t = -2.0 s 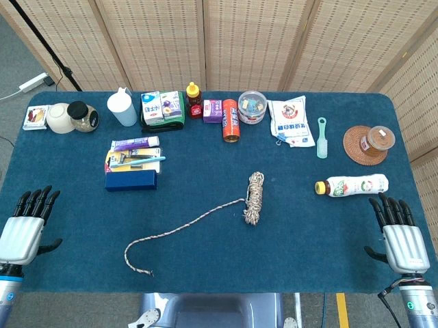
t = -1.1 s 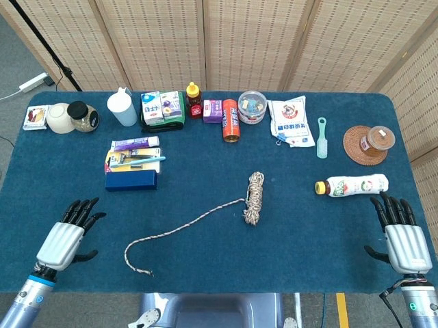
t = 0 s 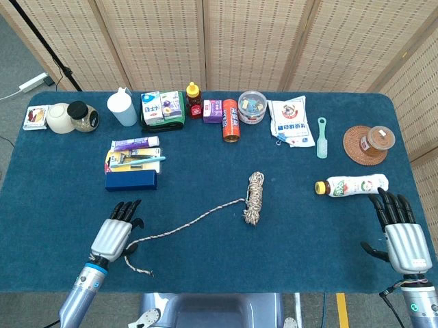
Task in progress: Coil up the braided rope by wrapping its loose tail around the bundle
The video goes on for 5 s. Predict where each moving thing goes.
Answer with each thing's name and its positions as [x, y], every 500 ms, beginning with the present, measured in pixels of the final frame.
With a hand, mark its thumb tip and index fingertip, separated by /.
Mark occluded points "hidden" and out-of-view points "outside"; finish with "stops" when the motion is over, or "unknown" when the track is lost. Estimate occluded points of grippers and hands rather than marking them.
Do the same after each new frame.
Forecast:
left robot hand: [136, 245]/[142, 227] [142, 243]/[145, 230] [143, 240]/[144, 232] [141, 236]/[142, 232] [141, 235]/[142, 232] [141, 234]/[142, 231] [140, 233]/[141, 229] [137, 227]/[138, 224] [132, 213]/[134, 209] [131, 199]/[132, 195] [131, 197]/[133, 193]
right robot hand: [361, 243]/[369, 195] [362, 243]/[370, 195] [363, 242]/[371, 195] [362, 243]/[371, 195] [362, 243]/[370, 195] [362, 243]/[371, 196] [363, 244]/[370, 196] [360, 245]/[366, 196] [348, 244]/[350, 196] [316, 238]/[302, 192] [291, 219]/[264, 182]

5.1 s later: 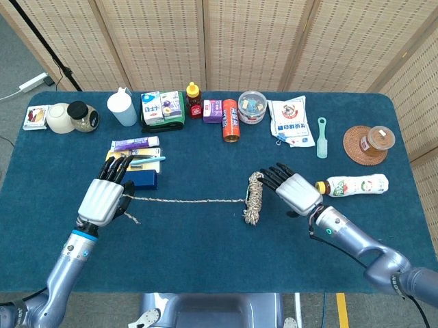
braided rope bundle: [222, 201] [223, 202] [223, 202] [223, 202] [220, 203] [221, 204] [219, 200] [217, 193] [219, 180] [214, 184] [216, 193]
left robot hand: [131, 197]/[133, 193] [135, 198]/[136, 195] [133, 197]/[135, 194] [132, 197]/[134, 193] [132, 197]/[134, 193] [135, 197]/[137, 194] [144, 194]/[146, 191] [150, 190]/[152, 186] [165, 202]/[168, 199] [177, 206]/[180, 202] [194, 195]/[196, 191]
right robot hand: [287, 214]/[258, 179] [274, 208]/[245, 176] [264, 206]/[239, 184] [259, 202]/[246, 188] [261, 207]/[248, 193] [256, 212]/[249, 198] [246, 210]/[245, 195] [234, 203]/[238, 187] [232, 183]/[239, 169] [226, 189]/[232, 174] [226, 201]/[231, 187]

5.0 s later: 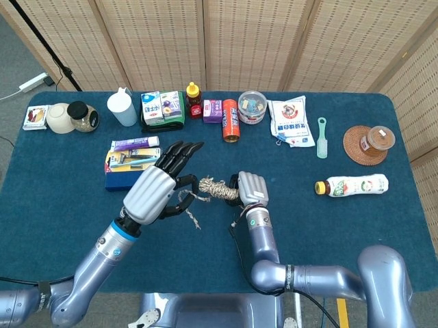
braided rope bundle: [216, 193] [216, 203] [211, 216] [206, 210] [208, 194] [220, 168] [232, 153] [240, 150] [240, 155] [235, 169] [223, 194]
left robot hand: [194, 195]/[196, 191] [204, 176]/[206, 172] [209, 166]/[212, 162] [196, 161]/[198, 156] [187, 168]/[189, 164] [187, 178]/[188, 174] [190, 186]/[192, 182] [194, 187]/[196, 183] [202, 193]/[204, 189] [211, 193]/[213, 189] [216, 188]/[218, 184]
right robot hand: [226, 201]/[231, 187] [226, 216]/[227, 200] [219, 234]/[219, 217] [211, 228]/[214, 209] [211, 207]/[219, 190] [222, 176]/[233, 161] [235, 158]/[246, 145] [244, 153]/[257, 141] [246, 160]/[257, 146] [241, 175]/[249, 161] [229, 201]/[234, 185]

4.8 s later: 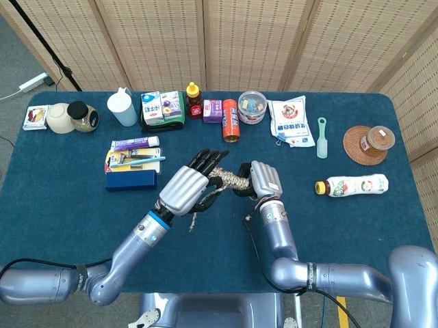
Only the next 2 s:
braided rope bundle: [228, 184] [215, 208] [214, 215] [216, 215] [224, 197]
left robot hand: [218, 192]/[220, 187] [211, 182]/[214, 180] [209, 179]/[215, 172] [210, 182]/[222, 149] [193, 193]/[211, 154]
right robot hand: [233, 190]/[240, 175] [222, 217]/[227, 200] [221, 225]/[223, 208] [222, 225]/[225, 208] [231, 208]/[235, 191]

